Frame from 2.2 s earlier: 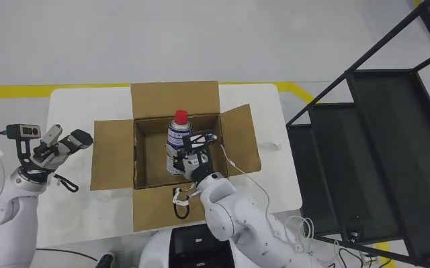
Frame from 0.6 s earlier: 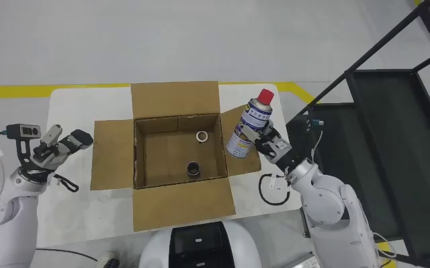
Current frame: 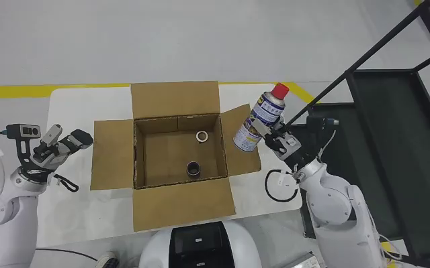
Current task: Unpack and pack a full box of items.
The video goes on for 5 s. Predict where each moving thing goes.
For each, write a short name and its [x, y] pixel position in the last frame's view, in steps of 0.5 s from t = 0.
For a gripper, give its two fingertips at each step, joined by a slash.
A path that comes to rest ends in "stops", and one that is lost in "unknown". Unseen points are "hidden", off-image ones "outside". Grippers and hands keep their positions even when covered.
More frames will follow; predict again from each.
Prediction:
spray can with red cap: [260, 119] [310, 121] [303, 120] [296, 119] [289, 118] [284, 117] [281, 117] stops
robot's right gripper: [253, 120]/[264, 115] [303, 118]/[314, 119] [301, 120]/[313, 122] [291, 117]/[306, 119] [282, 115]/[297, 117] [278, 115]/[292, 116] [273, 114]/[287, 116] [267, 118]/[290, 120] [269, 118]/[300, 121] [283, 121]/[315, 124] [304, 120]/[336, 127]

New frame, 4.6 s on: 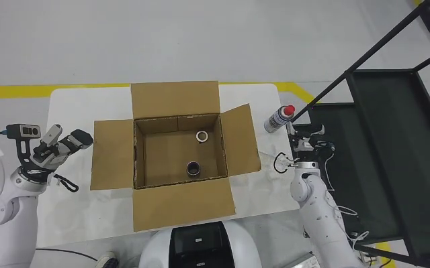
robot's right gripper: [286, 121]/[319, 124] [303, 121]/[333, 127] [290, 126]/[318, 124] [239, 131]/[272, 114] [199, 146]/[231, 118] [180, 153]/[212, 133] [180, 153]/[212, 133] [180, 153]/[212, 133] [180, 153]/[212, 133] [177, 162]/[207, 140] [176, 170]/[206, 151]

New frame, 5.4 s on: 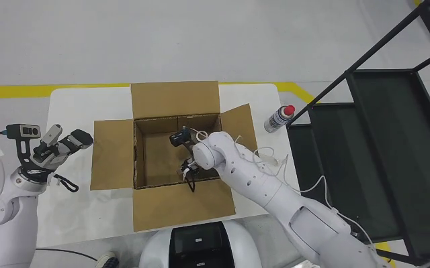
gray metal cylinder: [193, 170] [193, 170] [191, 163] [189, 156] hidden [189, 155] [188, 157] [189, 158] [187, 158] [186, 156] [188, 153]
robot's right gripper: [176, 174]/[206, 156] [182, 171]/[201, 160] [183, 162]/[196, 154] [181, 153]/[194, 145] [183, 157]/[195, 149] [180, 158]/[192, 149] [168, 163]/[195, 143] [172, 165]/[200, 146] [180, 159]/[191, 151] [179, 160]/[190, 150] [183, 157]/[195, 147]

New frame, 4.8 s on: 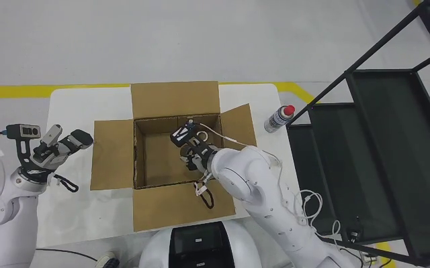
gray metal cylinder: [188, 153] [188, 153] [207, 144] [240, 137] [282, 145] [288, 163] [284, 161] [286, 168] [286, 172] stops
robot's right gripper: [183, 157]/[195, 147] [183, 157]/[195, 147] [188, 154]/[201, 144] [234, 135]/[246, 128] [282, 144]/[293, 142] [283, 163]/[295, 163] [277, 159]/[289, 161] [280, 163]/[292, 165] [280, 169]/[291, 173] [278, 168]/[294, 175] [278, 158]/[308, 168]

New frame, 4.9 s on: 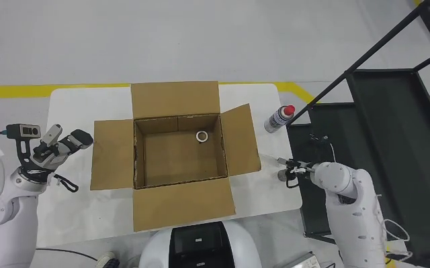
robot's right gripper: [277, 159]/[306, 170] [271, 151]/[307, 152] [220, 139]/[260, 124] [178, 150]/[214, 130] [180, 150]/[213, 136] [180, 144]/[212, 135] [179, 144]/[212, 135] [177, 146]/[210, 137] [190, 138]/[207, 136] [194, 135]/[210, 134] [197, 134]/[209, 134]

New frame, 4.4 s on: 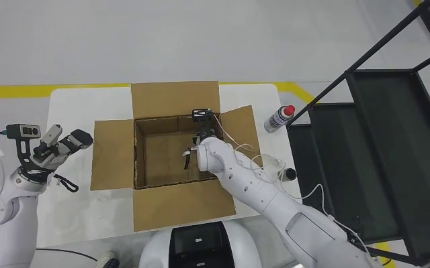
robot's right gripper: [194, 135]/[211, 134] [196, 134]/[210, 133] [192, 137]/[206, 136] [185, 139]/[201, 138] [190, 135]/[202, 133] [189, 135]/[202, 131] [188, 136]/[201, 130] [195, 135]/[195, 135] [193, 139]/[193, 139] [192, 137]/[201, 135] [195, 133]/[205, 133]

